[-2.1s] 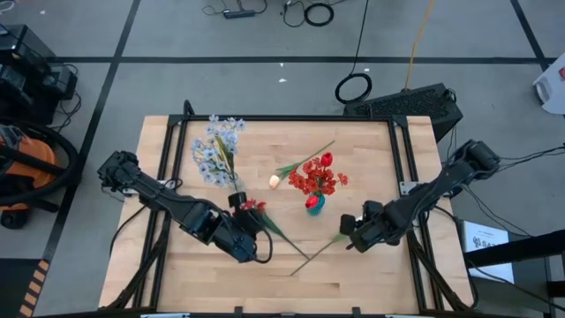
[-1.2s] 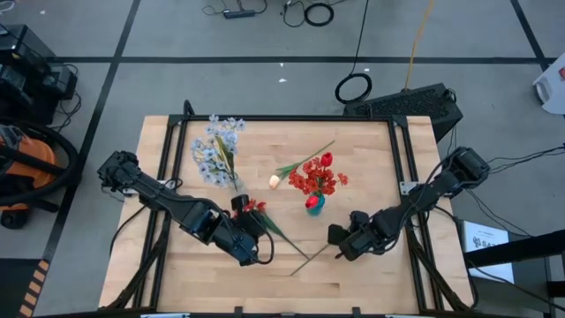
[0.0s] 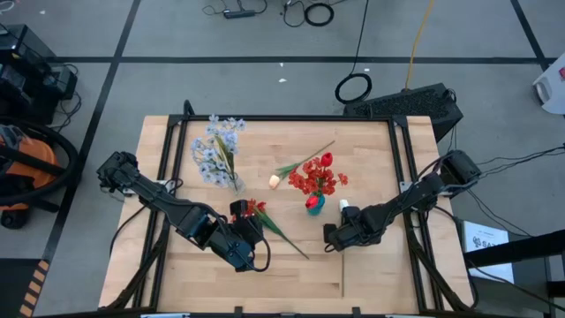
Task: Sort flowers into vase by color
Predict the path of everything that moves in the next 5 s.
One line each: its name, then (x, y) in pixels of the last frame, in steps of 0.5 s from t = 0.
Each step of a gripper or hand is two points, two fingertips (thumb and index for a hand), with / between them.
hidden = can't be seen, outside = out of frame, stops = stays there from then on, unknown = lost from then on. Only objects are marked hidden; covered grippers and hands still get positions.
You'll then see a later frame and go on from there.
white tulip: (343, 241) (351, 233) (355, 226) (354, 219) (353, 212) (340, 215) (323, 221) (308, 223) (293, 208) (261, 183) (234, 149)
robot's left gripper: (262, 232)/(263, 238) (262, 234)/(262, 240) (281, 230)/(282, 236) (301, 208)/(303, 214) (312, 210)/(313, 217) (313, 220)/(313, 227) (312, 228)/(311, 236) (312, 231)/(312, 232) (295, 214)/(295, 215) (266, 189)/(266, 190) (238, 149)/(238, 150)
robot's right gripper: (344, 239)/(344, 239) (346, 234)/(346, 234) (357, 219)/(357, 219) (363, 202)/(363, 202) (351, 218)/(351, 218) (319, 230)/(319, 230) (307, 233)/(307, 233) (307, 233)/(307, 232) (315, 232)/(315, 223) (334, 235)/(335, 229) (330, 235)/(332, 230)

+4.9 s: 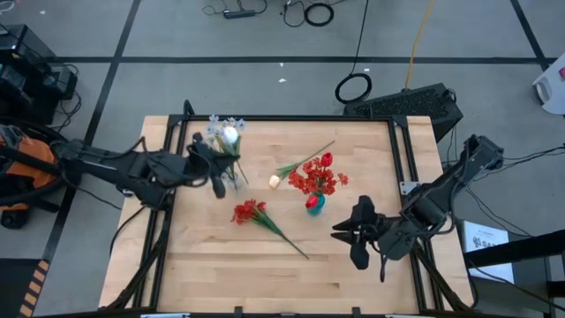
white tulip: (234, 150) (233, 146) (232, 145) (230, 145) (230, 150) (232, 155) (234, 160) (237, 164) (244, 168) stops
robot's left gripper: (240, 155)/(240, 155) (237, 146)/(238, 147) (236, 145)/(237, 145) (231, 144)/(232, 145) (232, 151)/(233, 151) (235, 155)/(237, 157) (237, 160)/(239, 163) (237, 160)/(240, 166) (234, 148)/(239, 158) (227, 136)/(230, 147) (227, 176)/(226, 188)
robot's right gripper: (331, 234)/(333, 229) (327, 239)/(328, 233) (325, 236)/(327, 230) (324, 233)/(326, 228) (324, 233)/(326, 228) (324, 234)/(326, 228) (324, 234)/(326, 228) (321, 235)/(324, 230) (313, 243)/(315, 238) (306, 241)/(308, 237) (295, 241)/(295, 241)

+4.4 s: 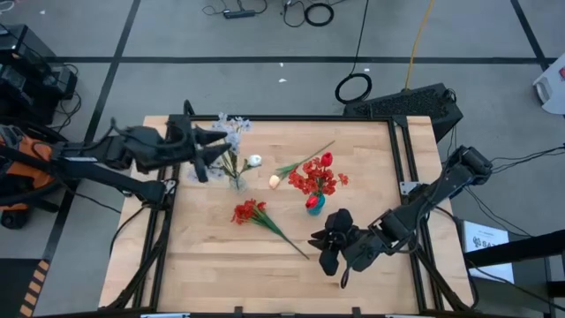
red flower bunch with green stem: (264, 223) (264, 223) (264, 223) (264, 223) (264, 223) (263, 225) (265, 227) (274, 225) (287, 231) (310, 231) (340, 209)
robot's left gripper: (228, 134)/(232, 144) (227, 173)/(226, 186) (225, 182)/(224, 195) (224, 184)/(223, 197) (224, 183)/(223, 195) (224, 183)/(223, 195) (224, 183)/(223, 195) (224, 184)/(224, 197) (225, 186)/(225, 199) (228, 187)/(227, 200) (230, 189)/(230, 202)
robot's right gripper: (309, 241)/(311, 236) (297, 241)/(297, 241) (280, 238)/(280, 238) (275, 244)/(279, 239) (272, 239)/(279, 231) (280, 241)/(285, 236) (284, 243)/(284, 243) (305, 236)/(305, 235) (317, 245)/(317, 245) (326, 264)/(326, 264) (345, 240)/(345, 240)

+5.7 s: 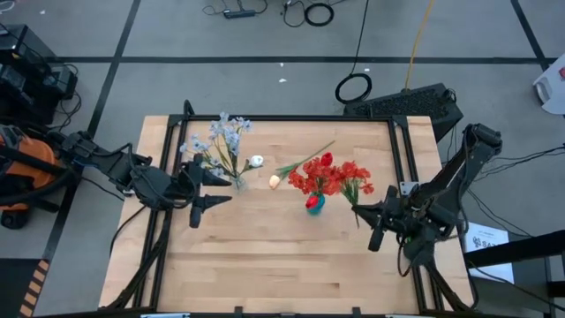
red flower bunch with green stem: (352, 187) (360, 188) (374, 185) (364, 188) (350, 182) (334, 178) (324, 181) (315, 182) (309, 183) stops
robot's right gripper: (353, 206)/(353, 206) (364, 210)/(364, 210) (360, 203)/(360, 203) (344, 197)/(344, 197) (332, 192)/(332, 192) (325, 188)/(325, 188) (319, 191)/(319, 191) (315, 196)/(315, 196) (314, 199)/(314, 199) (314, 199)/(315, 199) (319, 201)/(319, 194)

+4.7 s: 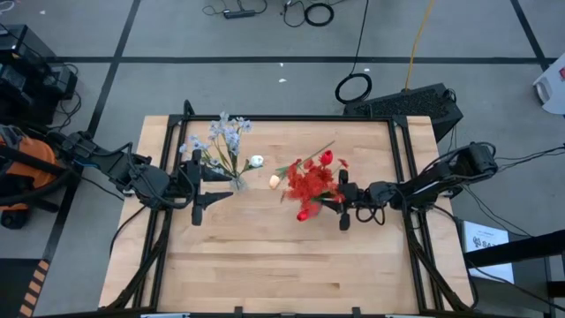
human hand: outside outside outside outside outside outside outside (351, 300)/(367, 296) (321, 314)/(343, 310) outside outside
robot's left gripper: (232, 180)/(233, 193) (232, 179)/(233, 193) (232, 179)/(233, 193) (232, 179)/(233, 192) (232, 179)/(233, 193) (232, 173)/(234, 187) (232, 174)/(234, 187) (231, 170)/(234, 183) stops
robot's right gripper: (315, 200)/(316, 197) (322, 199)/(322, 192) (332, 199)/(331, 191) (335, 163)/(336, 160) (336, 130)/(338, 128) (316, 98)/(317, 97) (302, 105)/(303, 104) (309, 135)/(308, 133) (294, 150)/(291, 143) (295, 165)/(290, 158) (292, 168)/(289, 162)

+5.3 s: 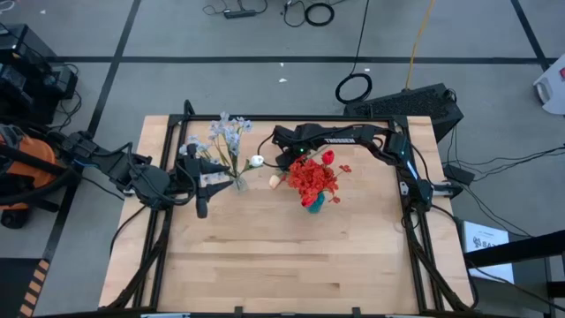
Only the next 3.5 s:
pale peach tulip: (296, 166) (296, 162) (302, 135) (316, 136) (332, 144) (348, 153) (302, 192) (262, 210)
robot's left gripper: (230, 168)/(233, 182) (230, 168)/(233, 182) (230, 168)/(233, 182) (230, 168)/(233, 181) (230, 168)/(233, 181) (244, 177)/(247, 190) (256, 194)/(258, 207) (252, 216)/(250, 231)
robot's right gripper: (292, 171)/(289, 166) (292, 167)/(292, 166) (294, 138)/(294, 137) (320, 97)/(320, 97) (360, 113)/(360, 113) (347, 151)/(347, 151) (300, 192)/(300, 192) (263, 204)/(263, 204)

